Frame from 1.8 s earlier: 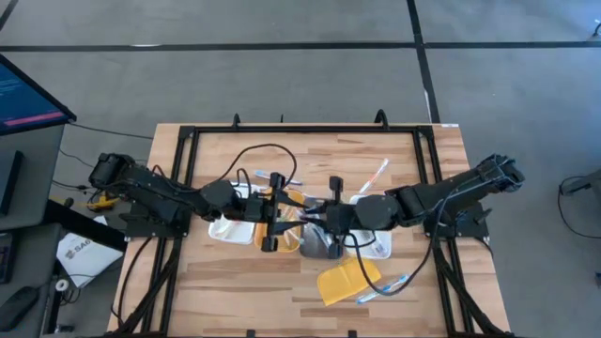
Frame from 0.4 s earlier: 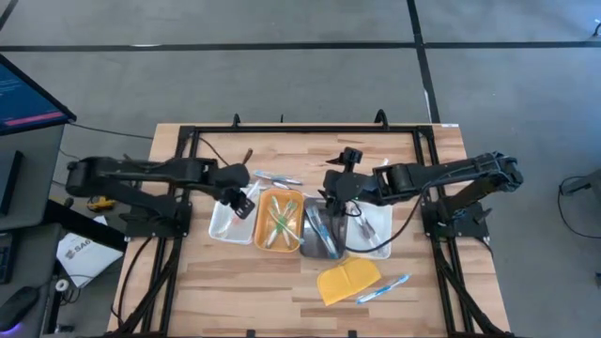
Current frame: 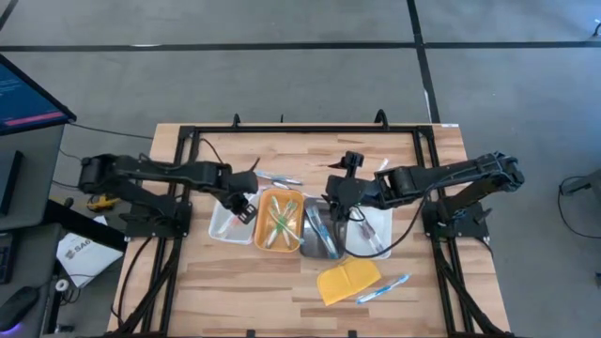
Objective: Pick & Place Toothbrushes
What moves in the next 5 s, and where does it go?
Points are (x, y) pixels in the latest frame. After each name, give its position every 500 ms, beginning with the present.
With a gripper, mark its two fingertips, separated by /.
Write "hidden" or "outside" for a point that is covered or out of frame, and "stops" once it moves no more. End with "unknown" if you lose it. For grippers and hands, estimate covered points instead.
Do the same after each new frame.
robot's left gripper: (243, 208)/(243, 209) (236, 211)/(238, 213) (237, 202)/(243, 208) (260, 172)/(264, 179) (253, 146)/(257, 153) (256, 160)/(259, 166) (264, 164)/(264, 173) (267, 172)/(267, 180) (268, 175)/(268, 176) (271, 169)/(271, 169) (280, 156)/(280, 156)
robot's right gripper: (322, 195)/(329, 167) (324, 195)/(330, 168) (328, 194)/(334, 167) (328, 201)/(327, 171) (332, 156)/(340, 132) (343, 152)/(353, 133) (346, 165)/(353, 144) (340, 163)/(346, 142) stops

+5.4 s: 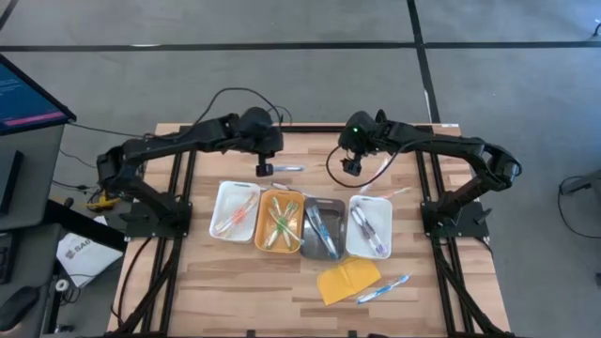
robot's left gripper: (281, 149)/(281, 149) (276, 157)/(276, 157) (266, 164)/(266, 164) (260, 169)/(260, 169) (262, 172)/(263, 172) (264, 175)/(264, 176) (264, 177)/(264, 177) (264, 178)/(264, 178) (263, 189)/(263, 189) (262, 195)/(262, 195) (264, 153)/(264, 153)
robot's right gripper: (340, 161)/(347, 140) (309, 168)/(310, 145) (300, 178)/(297, 156) (305, 174)/(302, 153) (294, 171)/(294, 154) (294, 170)/(294, 155) (289, 168)/(292, 153) (286, 165)/(294, 153) (278, 168)/(289, 158) (280, 171)/(291, 160) (283, 182)/(288, 165)

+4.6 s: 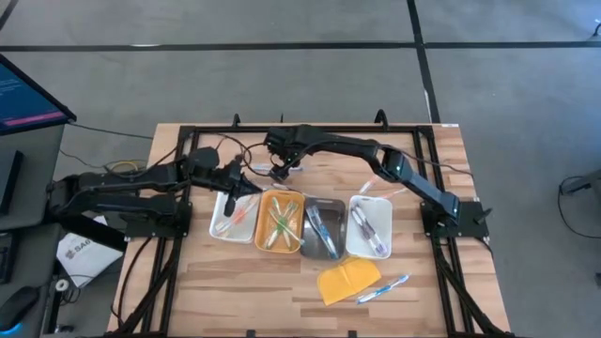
light blue wrapped toothbrush: (279, 168) (279, 168) (279, 168) (279, 168) (279, 168) (277, 167) (277, 160) (279, 150) (295, 168) (313, 215) (321, 229)
robot's left gripper: (262, 191)/(262, 191) (267, 148)/(267, 148) (278, 151)/(278, 151) (278, 162)/(278, 163) (283, 163)/(282, 171) (282, 166)/(283, 172) (281, 168)/(282, 172) (282, 147)/(283, 148) (294, 161)/(294, 162) (321, 231)/(321, 231) (325, 230)/(325, 230)
robot's right gripper: (280, 173)/(290, 162) (282, 186)/(286, 169) (299, 187)/(302, 168) (317, 180)/(320, 162) (314, 186)/(317, 168) (314, 185)/(316, 167) (313, 185)/(316, 167) (314, 185)/(316, 168) (333, 176)/(338, 161) (346, 190)/(348, 172) (347, 192)/(348, 173)

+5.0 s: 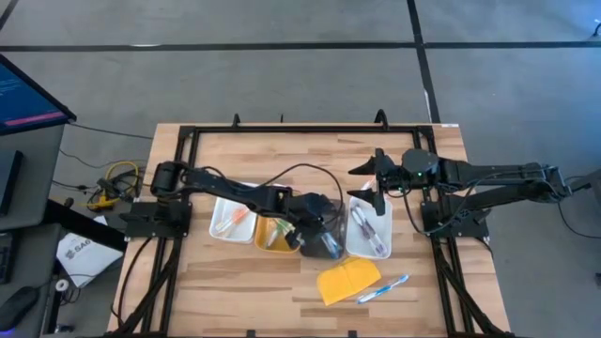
blue and white toothbrush: (383, 289) (383, 289) (383, 289) (383, 289) (383, 289) (384, 289) (387, 285) (388, 283) (388, 283) (388, 279) (389, 273)
robot's left gripper: (325, 230)/(325, 230) (325, 225)/(321, 230) (329, 216)/(323, 226) (311, 226)/(305, 239) (302, 237)/(296, 250) (293, 278)/(285, 291) (286, 295)/(276, 309) stops
robot's right gripper: (347, 192)/(348, 173) (347, 192)/(348, 173) (353, 204)/(353, 185) (378, 262)/(373, 245) (394, 300)/(395, 283) (389, 302)/(392, 283) (392, 291)/(396, 272) (391, 292)/(395, 273) (392, 290)/(393, 270) (395, 290)/(395, 287) (399, 297)/(399, 296)

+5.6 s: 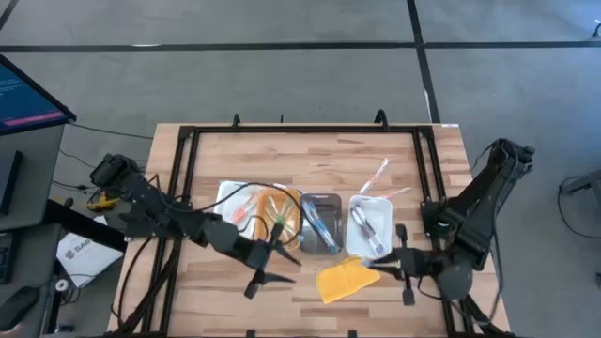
blue and white toothbrush: (390, 266) (383, 242) (374, 221) (359, 211) (350, 204) (343, 202) (331, 208) (316, 221) (318, 223) (320, 225) (321, 227)
robot's left gripper: (302, 267)/(295, 282) (312, 237)/(308, 253) (312, 221)/(310, 239) (332, 187)/(329, 204) (343, 196)/(340, 212) (343, 198)/(340, 209) (334, 205)/(334, 206) (319, 226)/(318, 227) (326, 241)/(325, 242) (328, 230)/(328, 231) (328, 230)/(326, 232)
robot's right gripper: (370, 267)/(370, 267) (349, 270)/(349, 269) (361, 226)/(361, 225) (336, 219)/(336, 218) (329, 212)/(329, 212) (325, 208)/(325, 207) (323, 216)/(322, 204) (346, 218)/(344, 192) (356, 225)/(354, 199) (348, 218)/(349, 193) (348, 219)/(349, 194)

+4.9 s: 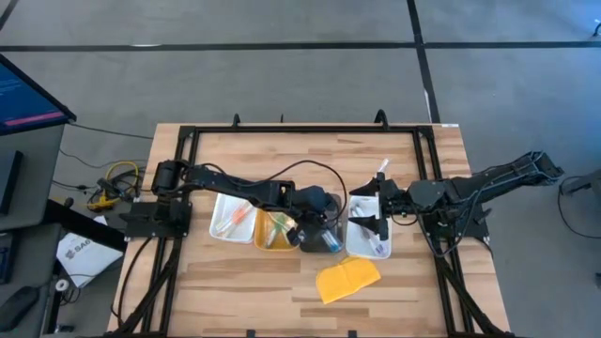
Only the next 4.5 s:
pink and white toothbrush: (374, 177) (374, 177) (374, 177) (374, 177) (374, 177) (374, 177) (374, 177) (371, 171) (366, 161) (361, 152)
robot's left gripper: (328, 230)/(327, 231) (329, 226)/(326, 229) (325, 223)/(320, 229) (319, 207)/(314, 216) (290, 173)/(288, 183) (278, 176)/(276, 186) (277, 182)/(275, 192) (277, 186)/(274, 196) stops
robot's right gripper: (348, 219)/(349, 194) (349, 220)/(349, 195) (349, 221)/(349, 196) (351, 211)/(354, 186) (374, 164)/(390, 156) (376, 172)/(391, 169) (367, 177)/(382, 176) (366, 181)/(380, 180) (363, 171)/(373, 169) (368, 168)/(369, 167)

